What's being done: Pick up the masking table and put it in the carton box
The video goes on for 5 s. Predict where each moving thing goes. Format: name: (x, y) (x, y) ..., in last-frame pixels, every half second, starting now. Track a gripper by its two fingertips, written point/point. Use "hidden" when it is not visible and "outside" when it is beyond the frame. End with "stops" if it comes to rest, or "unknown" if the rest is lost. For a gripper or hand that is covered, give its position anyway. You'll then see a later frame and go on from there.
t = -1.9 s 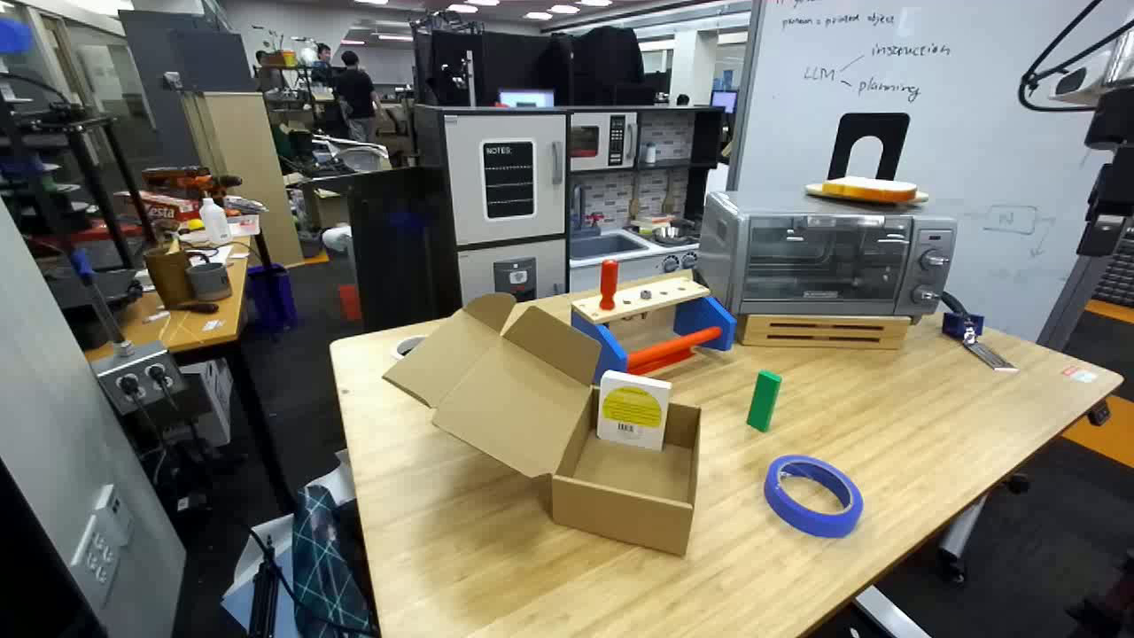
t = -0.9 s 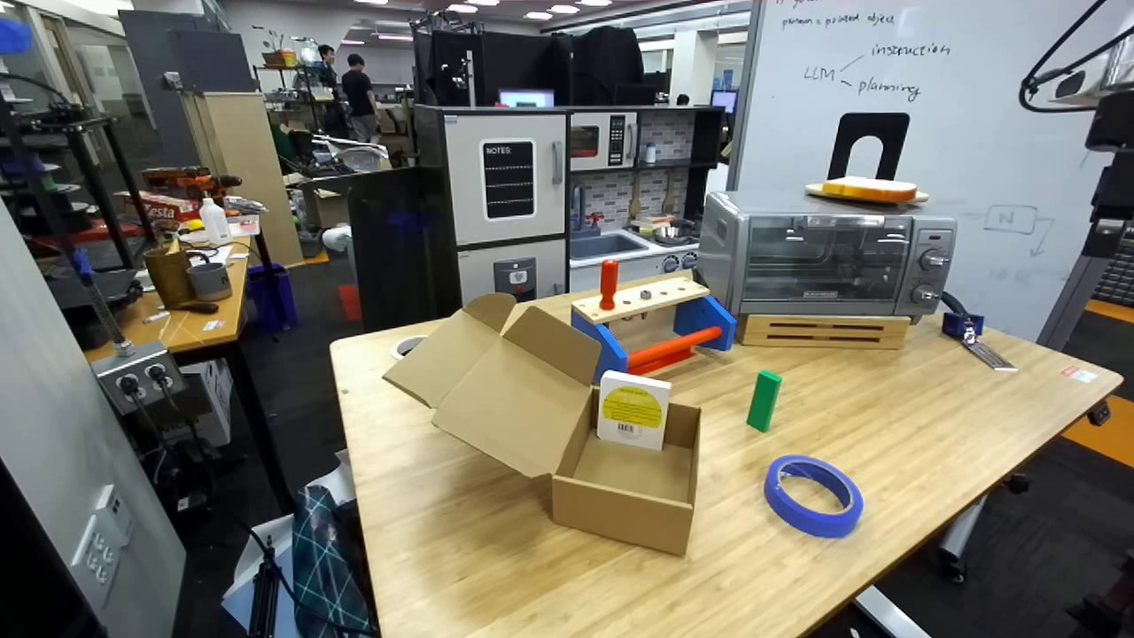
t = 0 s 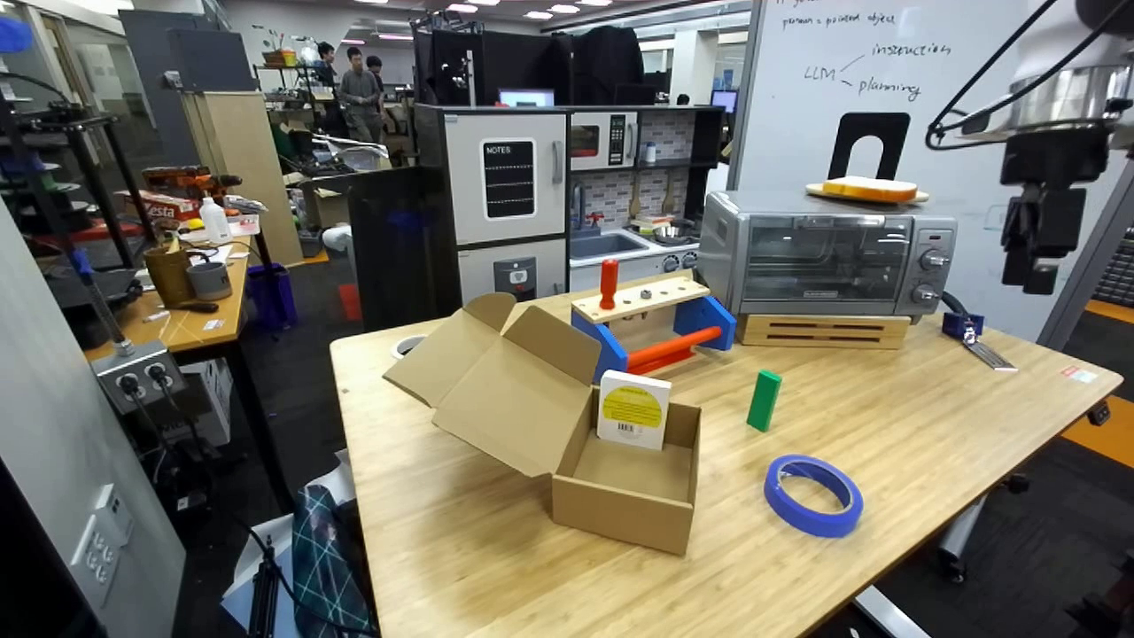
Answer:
gripper: (1013, 285)/(1037, 295) (920, 293)/(940, 305) (895, 288)/(915, 301) (896, 289)/(916, 302) (919, 336)/(960, 348) (916, 377)/(975, 391) (905, 408)/(965, 431) (867, 396)/(897, 430) (853, 393)/(868, 429) (845, 379)/(853, 411) (847, 393)/(856, 425)

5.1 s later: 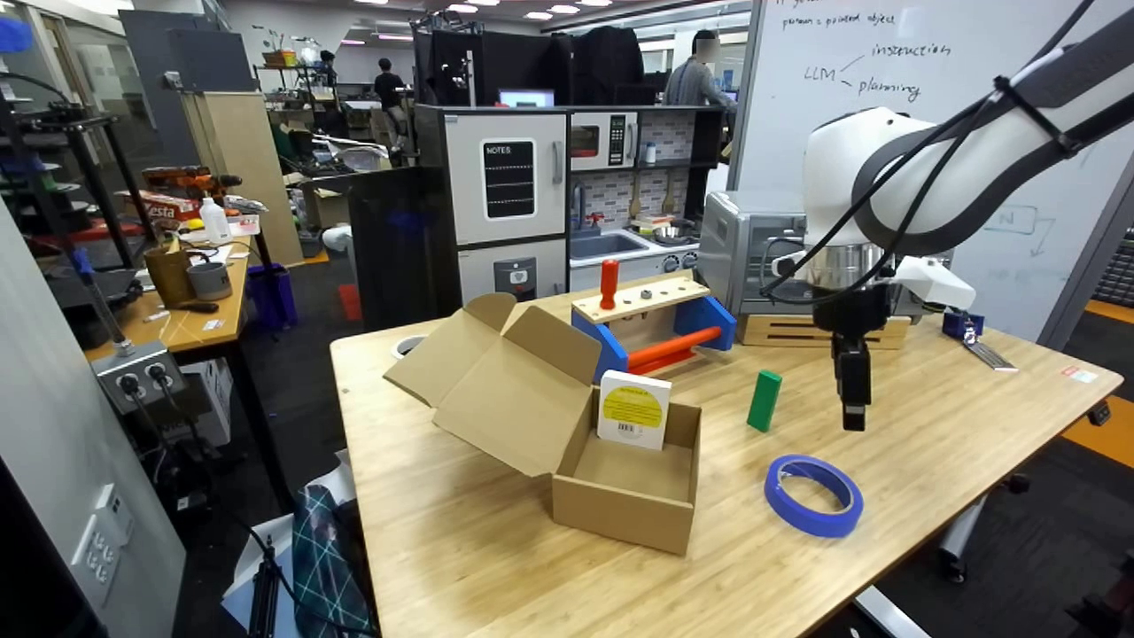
gripper: (845, 396)/(854, 428) (826, 409)/(838, 444) (808, 435)/(819, 468) (813, 431)/(822, 459) (821, 447)/(835, 477) (821, 449)/(835, 479) (819, 450)/(836, 484) (817, 466)/(836, 501) (816, 472)/(827, 495) (817, 475)/(819, 481) (817, 465)/(820, 471)

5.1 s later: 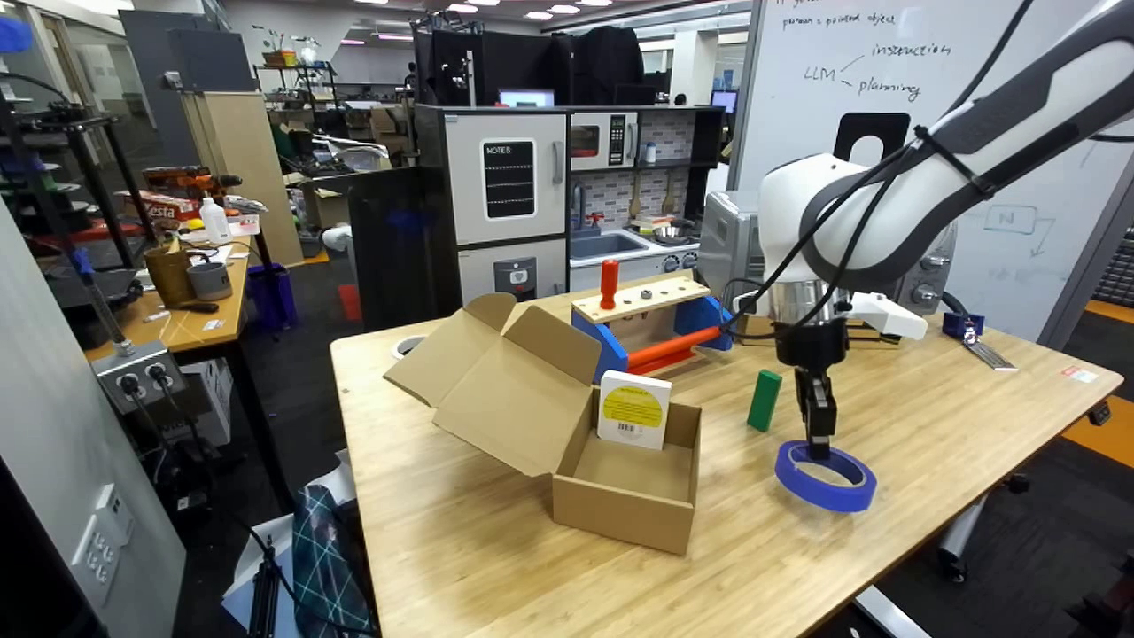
blue masking tape roll: (826, 477) (832, 425) (809, 408) (785, 396) (782, 403) (774, 407) (756, 397) (755, 393) (764, 385) (769, 376) (745, 347)
gripper: (817, 453)/(819, 459) (820, 397)/(823, 404) (798, 389)/(803, 397) (767, 360)/(771, 369) (751, 366)/(760, 374) (734, 374)/(745, 383) (712, 357)/(723, 366) (706, 358)/(718, 366) (715, 349)/(727, 357) (720, 342)/(733, 350) (722, 326)/(733, 333)

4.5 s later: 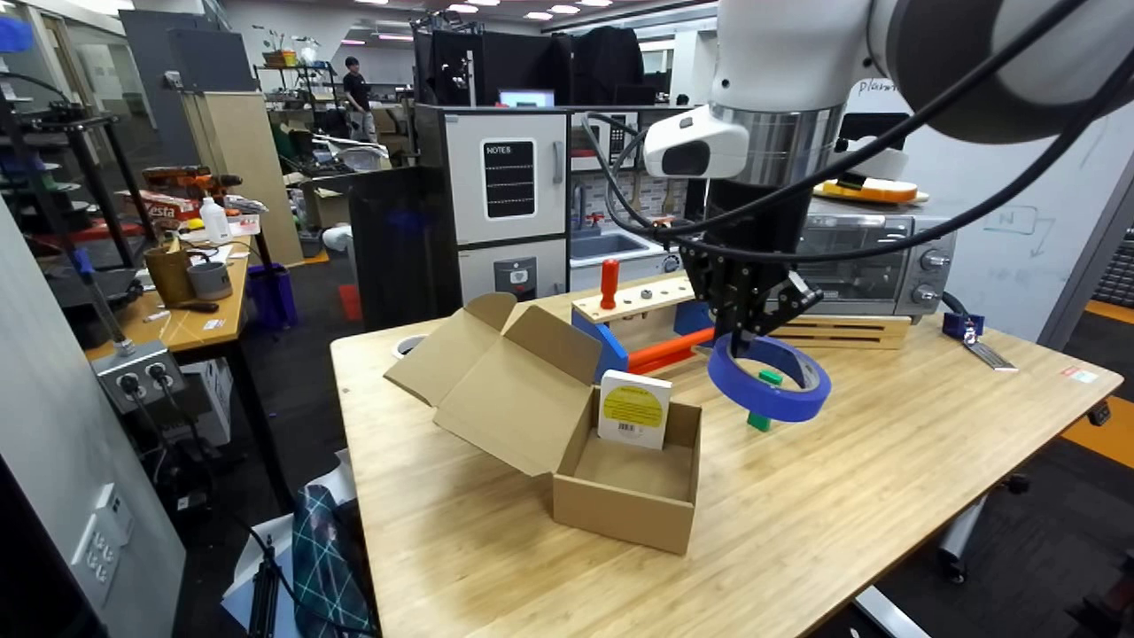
blue masking tape roll: (769, 376) (744, 345) (698, 330) (641, 337) (625, 339) (630, 351) (640, 376) (642, 402) (643, 420) (643, 431) (635, 452)
gripper: (720, 342)/(733, 350) (720, 322)/(731, 329) (655, 310)/(666, 315) (599, 314)/(610, 318) (578, 325)/(589, 328) (589, 326)/(600, 330) (600, 363)/(612, 366) (599, 392)/(611, 395) (606, 403)/(617, 406) (607, 421)/(617, 424) (606, 422)/(616, 424)

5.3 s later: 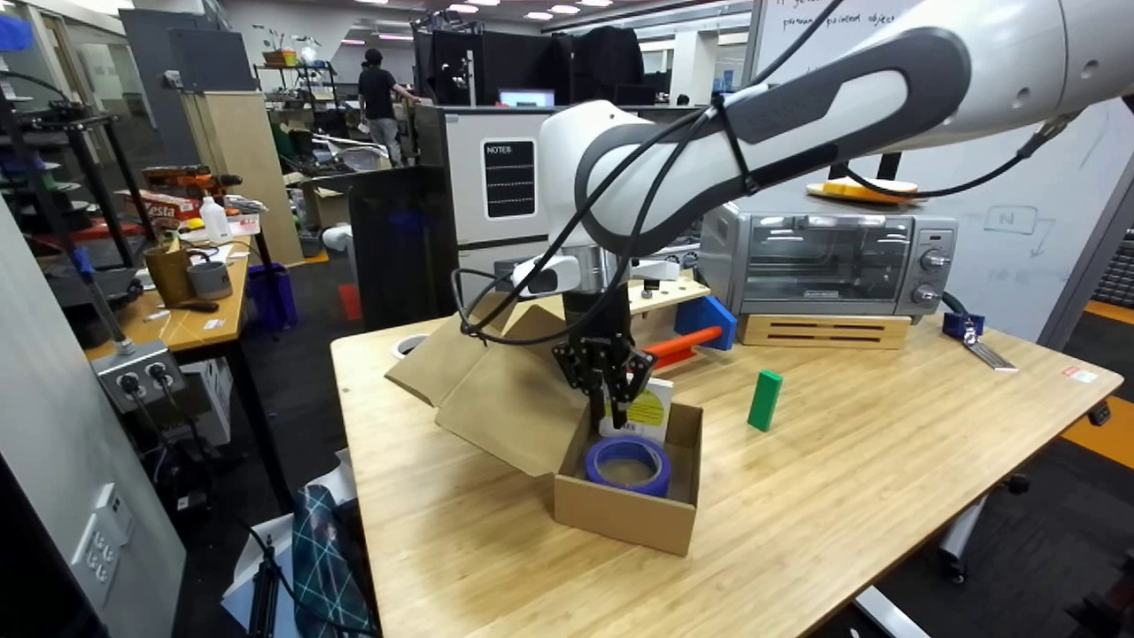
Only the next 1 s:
gripper: (599, 420)/(618, 425) (579, 394)/(630, 406) (597, 265)/(657, 283)

